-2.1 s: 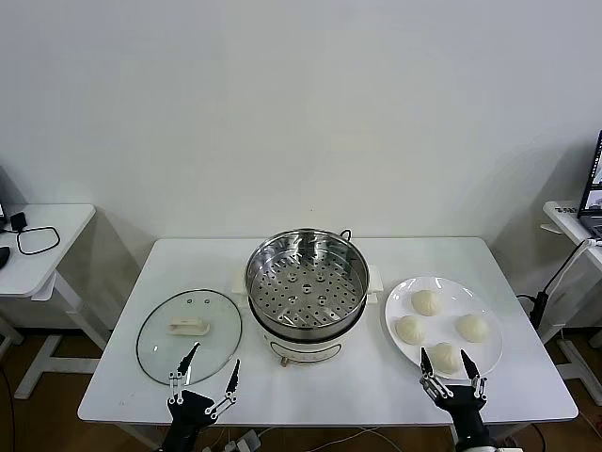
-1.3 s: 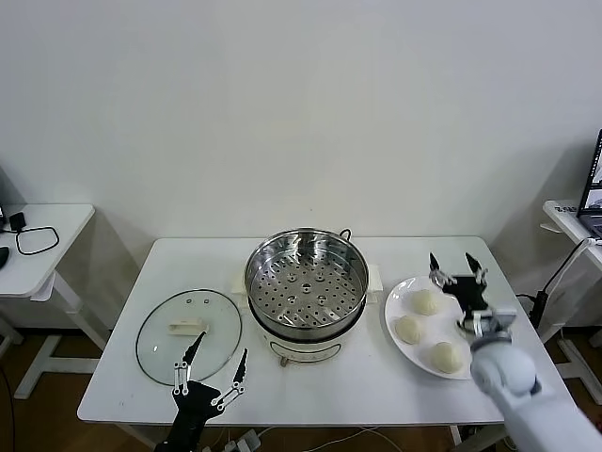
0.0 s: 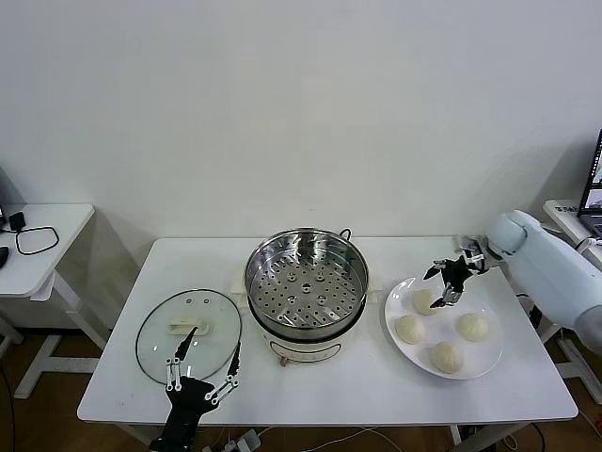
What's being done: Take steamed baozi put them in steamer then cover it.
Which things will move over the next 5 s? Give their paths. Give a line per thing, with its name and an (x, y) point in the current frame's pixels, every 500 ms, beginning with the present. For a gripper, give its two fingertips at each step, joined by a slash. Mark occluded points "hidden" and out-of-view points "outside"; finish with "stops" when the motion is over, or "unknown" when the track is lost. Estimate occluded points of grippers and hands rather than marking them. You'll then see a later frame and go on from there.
white baozi: (426, 302) (426, 302) (426, 302) (398, 279) (362, 249) (323, 249) (308, 259) (303, 263) stops
robot's left gripper: (193, 330)/(239, 345) (194, 334)/(239, 348) (192, 332)/(237, 347) (192, 326)/(238, 341) (194, 325)/(240, 340) (191, 327)/(238, 341) (188, 326)/(235, 340) (187, 323)/(235, 337) (187, 314)/(237, 328) (183, 310)/(234, 323) (182, 313)/(232, 325)
robot's right gripper: (429, 282)/(436, 311) (428, 288)/(437, 315) (429, 292)/(437, 313) (422, 253)/(436, 274) (356, 226)/(380, 240) (310, 247)/(335, 254) (297, 259)/(321, 264) (299, 251)/(332, 259) (381, 229)/(406, 256) (414, 280)/(430, 311) (412, 308)/(425, 338)

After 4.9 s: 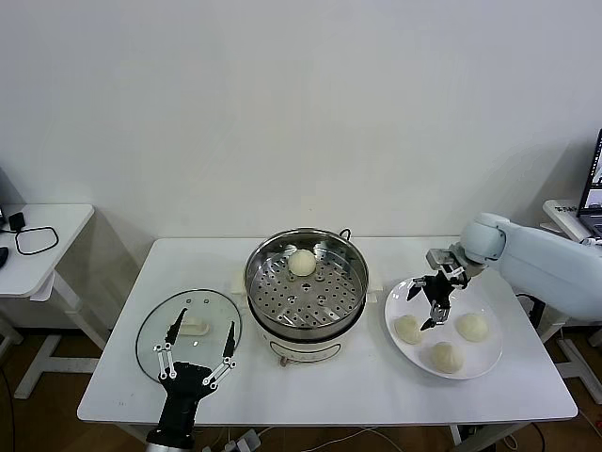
white baozi: (410, 329) (410, 329) (411, 327) (374, 308) (336, 289) (299, 270) (290, 278) (281, 286) (276, 291) stops
robot's right gripper: (413, 304)/(426, 334) (409, 315)/(421, 344) (415, 315)/(424, 336) (413, 268)/(426, 289) (347, 247)/(361, 268) (298, 263)/(309, 283) (278, 276)/(289, 296) (274, 273)/(290, 302) (326, 248)/(345, 278) (419, 272)/(441, 303) (442, 319)/(465, 350)

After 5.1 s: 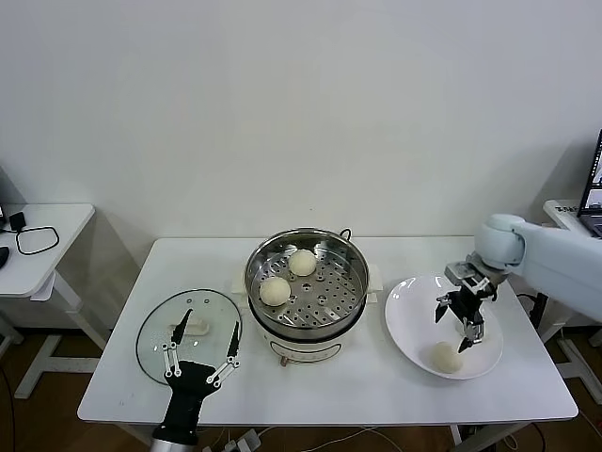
white baozi: (447, 357) (447, 357) (446, 350) (422, 300) (365, 271) (332, 282) (323, 299) (315, 312) stops
robot's right gripper: (443, 324)/(466, 355) (442, 340)/(463, 371) (445, 344)/(461, 368) (422, 281)/(441, 302) (346, 256)/(373, 269) (316, 298)/(344, 299) (307, 314)/(338, 311) (307, 293)/(344, 291) (380, 233)/(409, 258) (458, 269)/(476, 299) (474, 306)/(491, 336)

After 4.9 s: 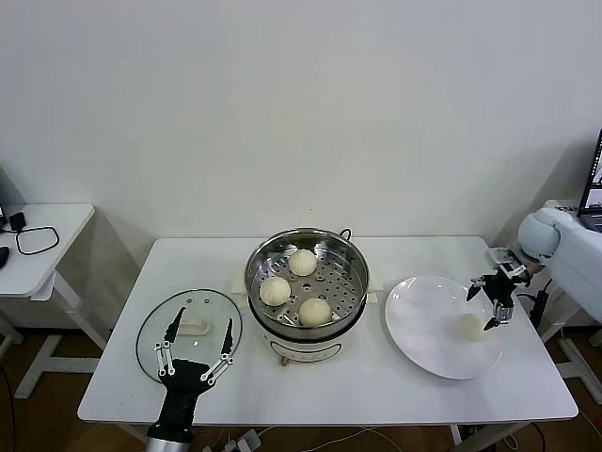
white baozi: (472, 328) (472, 327) (470, 326) (460, 285) (374, 250) (349, 268) (339, 278) stops
robot's left gripper: (182, 311)/(231, 322) (179, 310)/(228, 320) (173, 305)/(223, 314) (176, 305)/(226, 315) (181, 305)/(230, 316) (182, 306)/(231, 317) (180, 307)/(230, 318) (178, 307)/(228, 318) (176, 299)/(227, 311) (175, 287)/(220, 302) (176, 304)/(202, 324)
robot's right gripper: (474, 301)/(491, 331) (470, 314)/(486, 344) (468, 316)/(480, 340) (455, 279)/(468, 301) (375, 242)/(388, 264) (341, 260)/(353, 281) (339, 271)/(351, 292) (334, 266)/(350, 294) (310, 229)/(318, 265) (371, 149)/(339, 176) (463, 205)/(424, 210)

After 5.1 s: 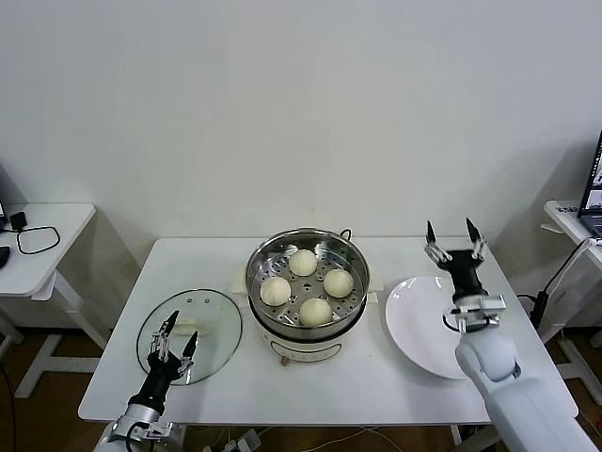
glass lid with white handle: (189, 336) (189, 336) (189, 336) (189, 336) (189, 334) (188, 333) (187, 299) (185, 256) (261, 260) (303, 273) (313, 275)
robot's left gripper: (177, 310)/(199, 331) (179, 317)/(191, 338) (179, 308)/(188, 329) (183, 299)/(192, 320) (187, 295)/(196, 315) (192, 302)/(196, 309) (176, 288)/(178, 291) (177, 229)/(179, 232) (263, 224)/(264, 228) (306, 238)/(307, 241) (319, 239)/(320, 242)
robot's right gripper: (472, 219)/(433, 222) (481, 263)/(443, 262) (482, 277)/(444, 275) (478, 284)/(441, 282) (478, 286)/(440, 284) (480, 284)/(442, 281) (474, 281)/(436, 279) (469, 278)/(432, 276) stops

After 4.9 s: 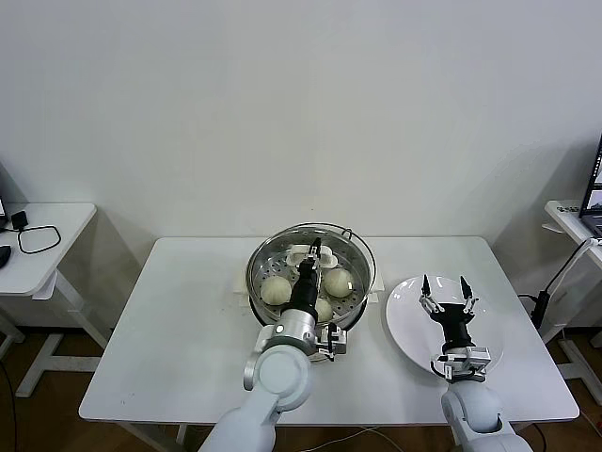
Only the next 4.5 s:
robot's left gripper: (318, 239)/(319, 243) (320, 242)/(320, 246) (317, 244)/(317, 248) (318, 243)/(318, 247) (316, 245)/(316, 249) (311, 239)/(310, 256) (300, 244)/(304, 272) (252, 223)/(280, 248) (211, 243)/(250, 258) (201, 277)/(240, 287)
robot's right gripper: (466, 280)/(429, 278) (464, 279)/(428, 277) (464, 280)/(427, 277) (465, 280)/(428, 278) (465, 279)/(428, 277) (464, 278)/(428, 276) (460, 273)/(423, 272) (454, 280)/(418, 280) (454, 290)/(419, 289) (459, 302)/(423, 300)

